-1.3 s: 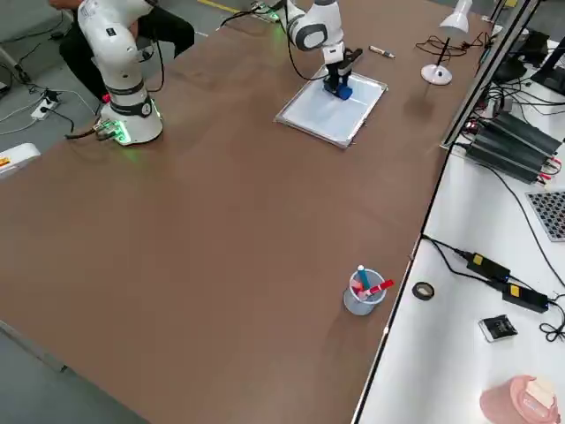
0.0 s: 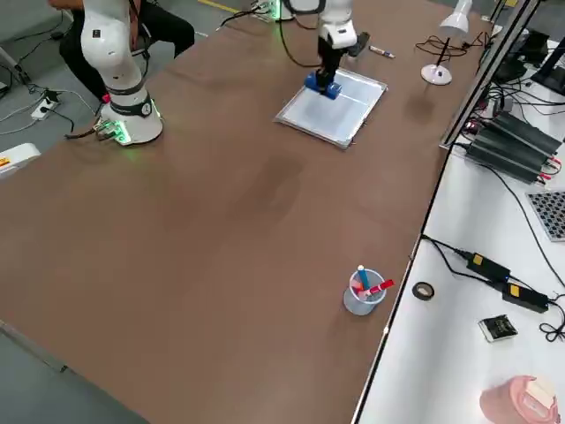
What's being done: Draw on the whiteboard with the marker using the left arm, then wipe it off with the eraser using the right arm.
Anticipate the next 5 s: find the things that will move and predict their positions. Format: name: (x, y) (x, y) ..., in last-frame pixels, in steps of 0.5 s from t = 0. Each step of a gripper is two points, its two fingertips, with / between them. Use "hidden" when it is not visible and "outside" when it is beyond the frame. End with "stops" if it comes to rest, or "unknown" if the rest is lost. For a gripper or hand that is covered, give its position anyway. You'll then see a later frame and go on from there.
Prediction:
blue eraser: (322, 86) (302, 120) (282, 153) (262, 187) (262, 192) (262, 196) stops
robot's right gripper: (322, 96)/(328, 87) (298, 133)/(302, 124) (284, 165)/(288, 155) (264, 196)/(271, 185) (260, 204)/(269, 194) (262, 206)/(271, 196) (262, 206)/(273, 194) (260, 206)/(277, 190) (282, 185)/(300, 170) (323, 112)/(342, 101) (321, 100)/(338, 87)

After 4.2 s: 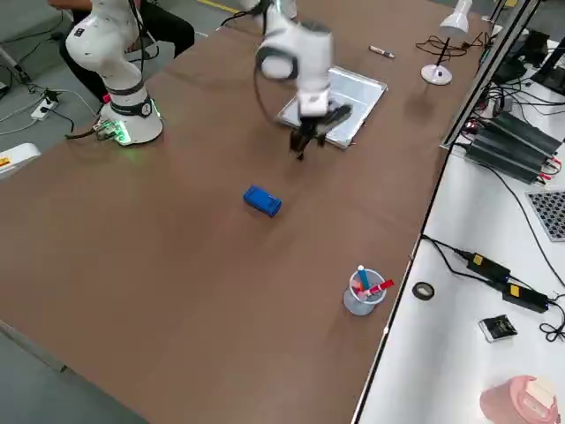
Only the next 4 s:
robot's right gripper: (303, 156)/(322, 143) (327, 98)/(344, 87) (310, 105)/(328, 91) (289, 84)/(310, 67) (289, 78)/(310, 60) (293, 79)/(314, 61) (295, 74)/(316, 56) (295, 59)/(317, 42) (294, 54)/(316, 36)

